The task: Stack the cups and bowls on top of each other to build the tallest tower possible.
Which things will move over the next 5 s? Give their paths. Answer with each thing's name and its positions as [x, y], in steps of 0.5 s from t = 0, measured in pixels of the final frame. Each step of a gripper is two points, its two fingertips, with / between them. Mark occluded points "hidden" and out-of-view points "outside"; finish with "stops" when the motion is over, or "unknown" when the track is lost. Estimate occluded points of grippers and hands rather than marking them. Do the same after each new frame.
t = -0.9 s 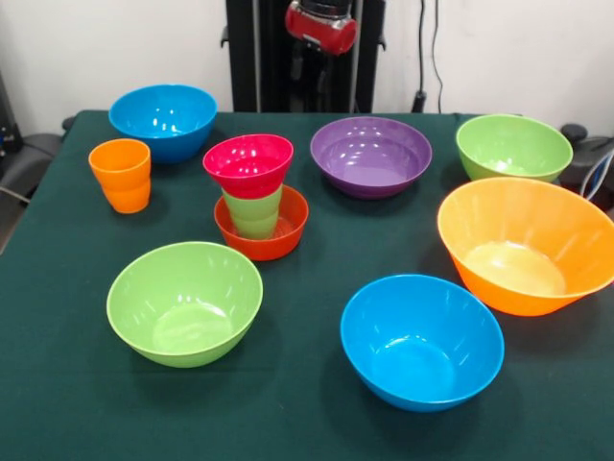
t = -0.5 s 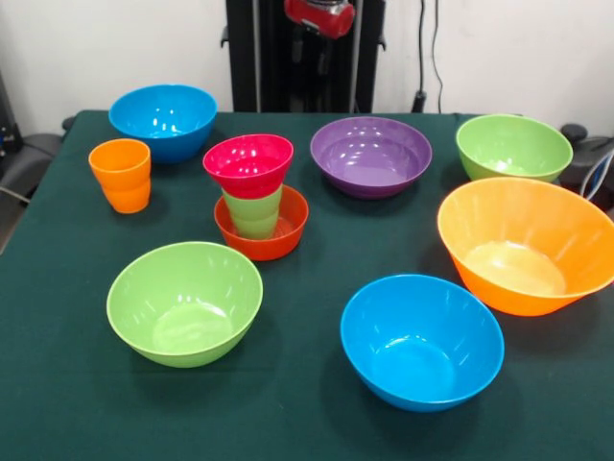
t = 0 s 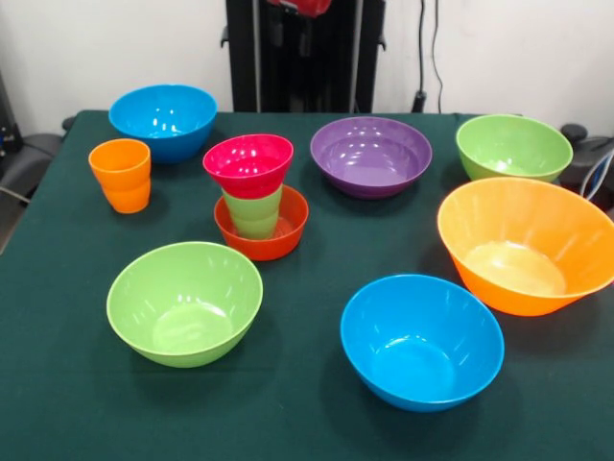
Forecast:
gripper: [302, 56]/[283, 48] [290, 35]/[267, 29] [290, 36]/[263, 34] [282, 42]/[255, 41] [252, 61]/[226, 59] [212, 80]/[186, 76] [219, 93]/[192, 90] [263, 100]/[237, 100] [266, 105]/[240, 106] [248, 108]/[221, 107] [221, 91]/[194, 87]

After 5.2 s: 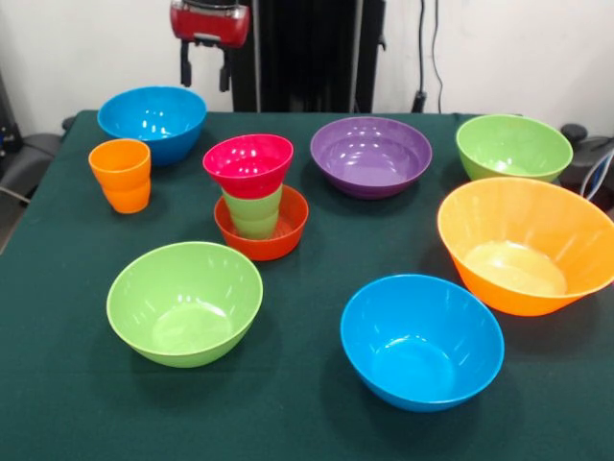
blue bowl: [153, 125] [153, 125] [153, 125] [153, 125] [153, 125] [153, 125] [157, 124] [155, 126] [151, 127] [136, 126] [121, 125]
gripper: [223, 91]/[195, 87] [234, 95]/[207, 91] [250, 102]/[223, 100] [225, 104]/[198, 100] [198, 98]/[170, 93] [225, 110]/[197, 107] [244, 117]/[218, 116] [236, 127]/[210, 125] [214, 131]/[187, 128] [191, 129]/[182, 127] [175, 129]/[175, 129]

